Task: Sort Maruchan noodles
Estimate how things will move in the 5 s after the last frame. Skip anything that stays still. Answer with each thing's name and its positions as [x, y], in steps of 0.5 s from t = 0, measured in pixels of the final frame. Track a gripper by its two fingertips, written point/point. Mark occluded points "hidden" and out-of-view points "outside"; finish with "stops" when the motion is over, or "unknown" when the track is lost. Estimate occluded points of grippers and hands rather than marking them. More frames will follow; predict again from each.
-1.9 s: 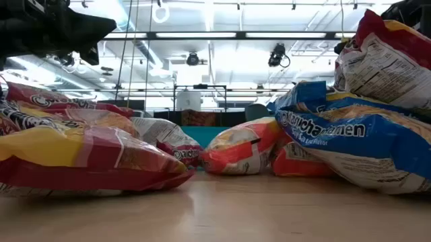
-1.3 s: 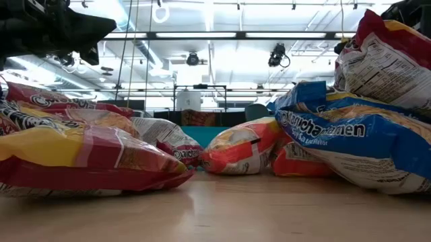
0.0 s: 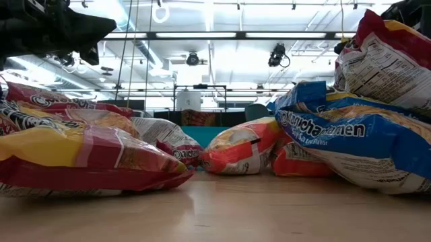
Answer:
dark red Maruchan ramen packet: [69, 111] [69, 111] [69, 111] [69, 111] [69, 111] [69, 111] [69, 111] [67, 113] [64, 115] [63, 116] [71, 107]
robot's left gripper: [116, 26]/[115, 25] [116, 26]/[115, 25] [117, 26]/[116, 24] [109, 26]/[108, 24] [66, 24]/[64, 22] [11, 38]/[7, 34] outside outside outside [24, 127]/outside [19, 123]/[18, 123]

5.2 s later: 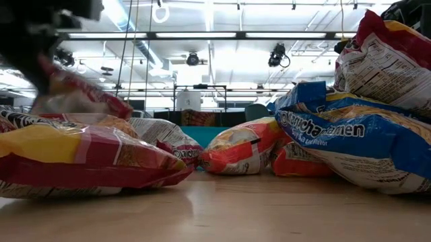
dark red Maruchan ramen packet: [79, 97] [125, 73] [124, 64] [112, 91] [112, 113] [109, 125] hidden hidden hidden hidden hidden
robot's left gripper: [48, 91]/[47, 91] [113, 52]/[112, 52] [114, 42]/[114, 43] [99, 71]/[99, 72] [114, 93]/[113, 94] [118, 93]/[112, 100] [126, 68]/[121, 69] [111, 87]/[105, 79] [98, 121]/[80, 114] [95, 143]/[80, 140] [92, 138]/[91, 137]

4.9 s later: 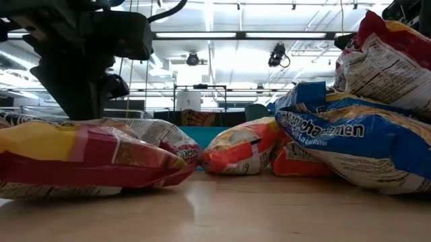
dark red and yellow ramen packet: [80, 156] [80, 126] [40, 152] [40, 152] [40, 152] [37, 152] [40, 152] [77, 102] [113, 73] [110, 89] [101, 116]
robot's left gripper: [93, 140]/[92, 139] [98, 68]/[98, 68] [99, 45]/[99, 44] [85, 112]/[80, 112] [109, 132]/[105, 133] [90, 152]/[85, 152] [91, 140]/[91, 140] [101, 80]/[101, 80] [126, 44]/[126, 44] [113, 73]/[113, 73] [124, 104]/[123, 104]

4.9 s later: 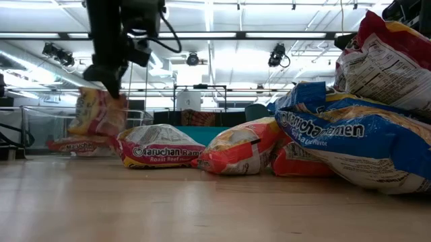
dark red and yellow ramen packet: [100, 113] [108, 127] stops
roast beef ramen packet: [161, 147] [161, 147] [161, 147] [161, 147] [161, 147] [161, 147] [155, 141] [125, 118] [96, 112] [67, 106] [62, 111]
robot's left gripper: [118, 98]/[118, 98] [126, 117]/[125, 119] [138, 87]/[137, 93] [123, 113]/[113, 111] [114, 132]/[102, 137] [115, 149]/[106, 157] [111, 152]/[109, 153] [117, 72]/[117, 72] [93, 29]/[92, 29] [65, 60]/[65, 60] [59, 96]/[59, 96]

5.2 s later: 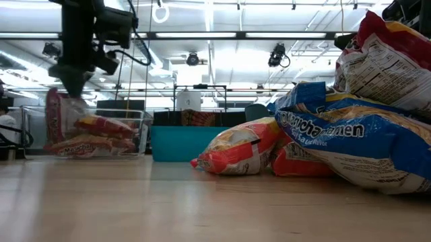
dark red and yellow ramen packet: [107, 129] [113, 132] stops
roast beef ramen packet: [67, 116] [85, 119] stops
dark red and white ramen packet: [390, 66] [390, 66] [390, 66] [390, 66] [390, 66] [390, 66] [390, 66] [390, 67] [390, 67] [389, 70] [380, 48]
robot's left gripper: [78, 103]/[78, 103] [105, 107]/[106, 108] [119, 100]/[120, 101] [147, 86]/[146, 86] [196, 77]/[194, 72] [288, 47]/[285, 51] outside outside [392, 13]/[395, 24] [384, 32]/[385, 38] outside

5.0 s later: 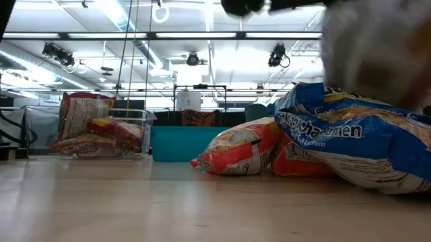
roast beef ramen packet: [86, 118] [86, 118] [86, 118] [83, 118] [72, 118] [68, 118] stops
dark red and white ramen packet: [380, 48] [214, 39] [132, 72] [133, 108] [124, 112] stops
robot's left gripper: outside [210, 6]/[210, 6] [138, 51]/[138, 51] [131, 90]/[131, 90] [114, 98]/[114, 98] [102, 95]/[100, 91] [143, 62]/[141, 56] [170, 85]/[168, 79] [187, 97]/[186, 92] [243, 88]/[239, 88] [266, 73]/[261, 76]

